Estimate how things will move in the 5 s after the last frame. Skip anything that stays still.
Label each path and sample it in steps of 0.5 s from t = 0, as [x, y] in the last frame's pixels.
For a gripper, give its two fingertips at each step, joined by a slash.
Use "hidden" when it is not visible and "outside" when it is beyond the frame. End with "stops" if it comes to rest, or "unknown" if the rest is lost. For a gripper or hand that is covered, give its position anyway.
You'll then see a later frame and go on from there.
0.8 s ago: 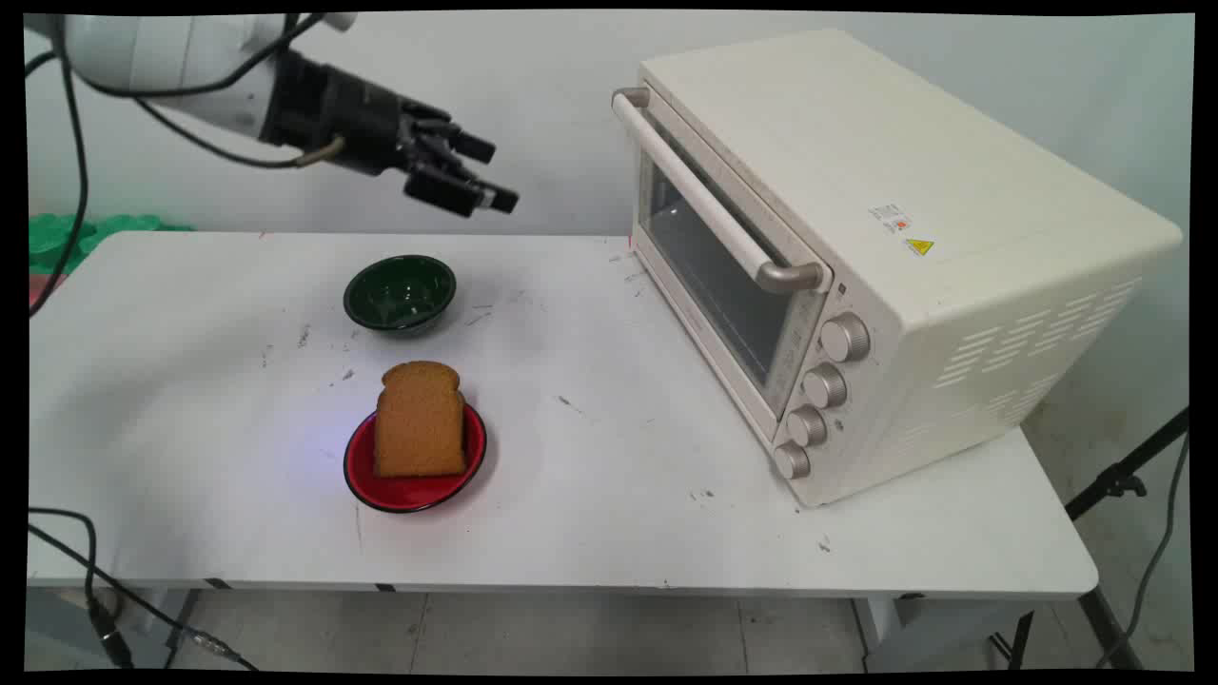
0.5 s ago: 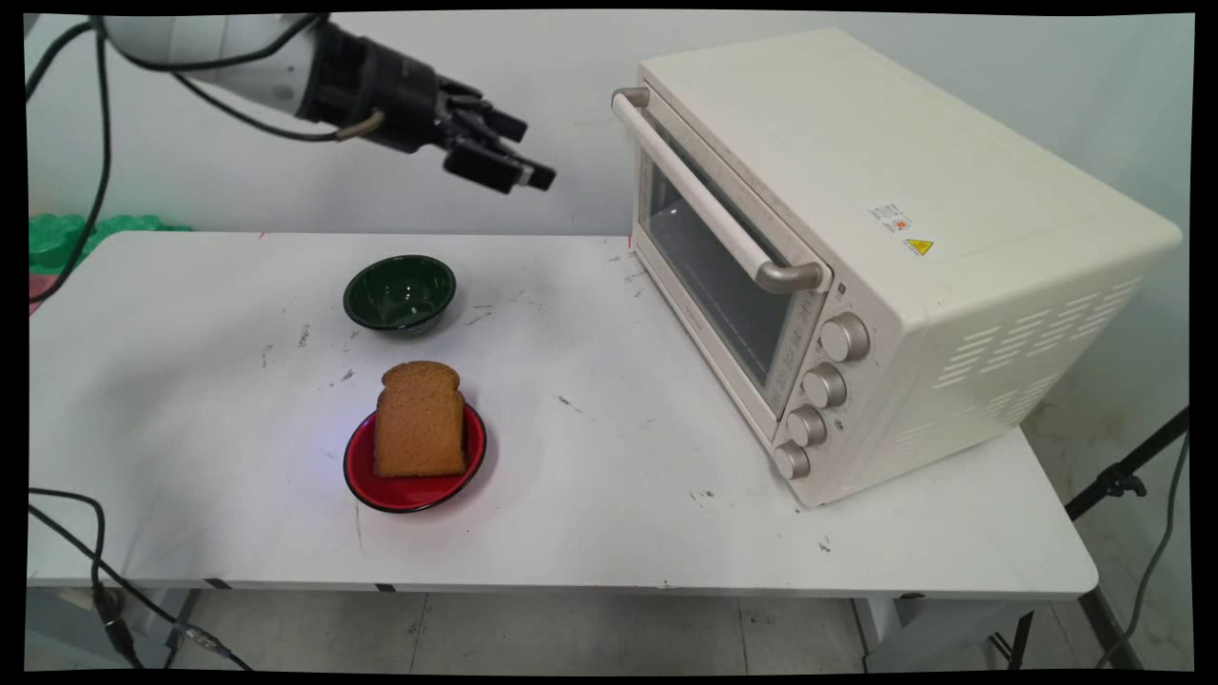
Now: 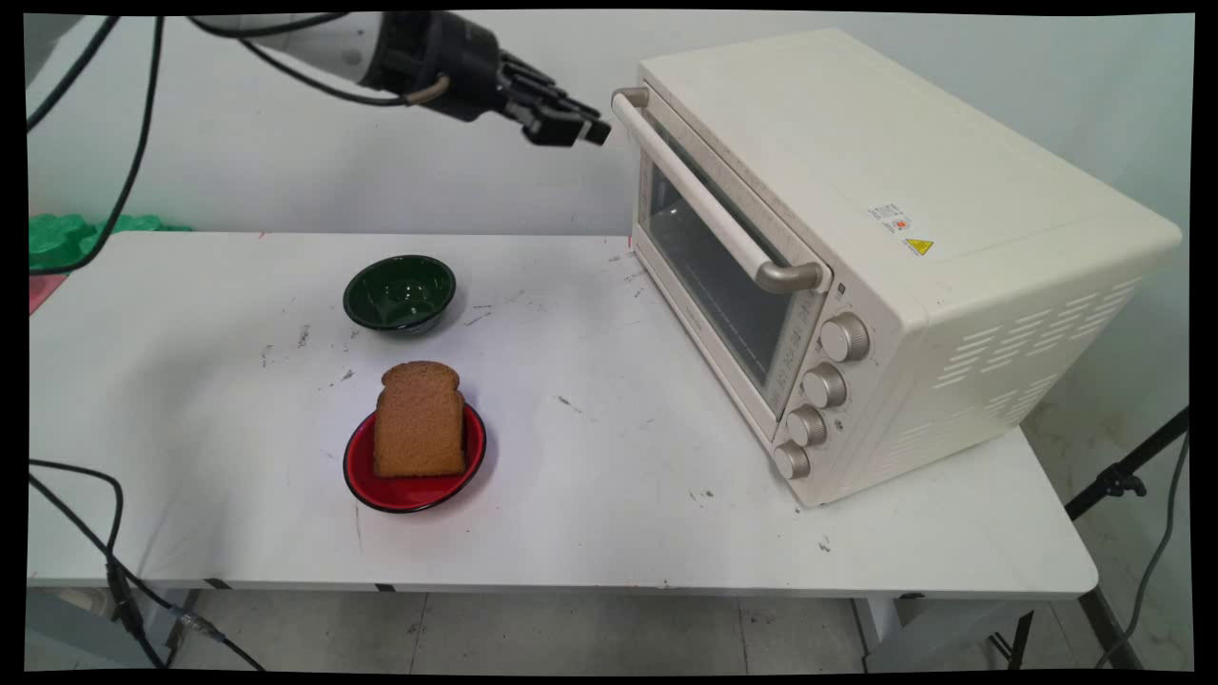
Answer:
toaster oven glass door with handle: [716, 257] [716, 257] [716, 257] [716, 257] [711, 259] [705, 261] [685, 270] [665, 280] [647, 293] [634, 306] [623, 321]
black robot gripper: [607, 135]/[596, 114] [646, 115]/[635, 103] [665, 123]/[645, 122] [682, 133]/[652, 143] [679, 146]/[649, 157] [673, 159]/[643, 171] [640, 180]/[606, 192] [609, 200]/[570, 215] [575, 224]/[535, 238] [551, 246]/[509, 263] [529, 269]/[487, 288]

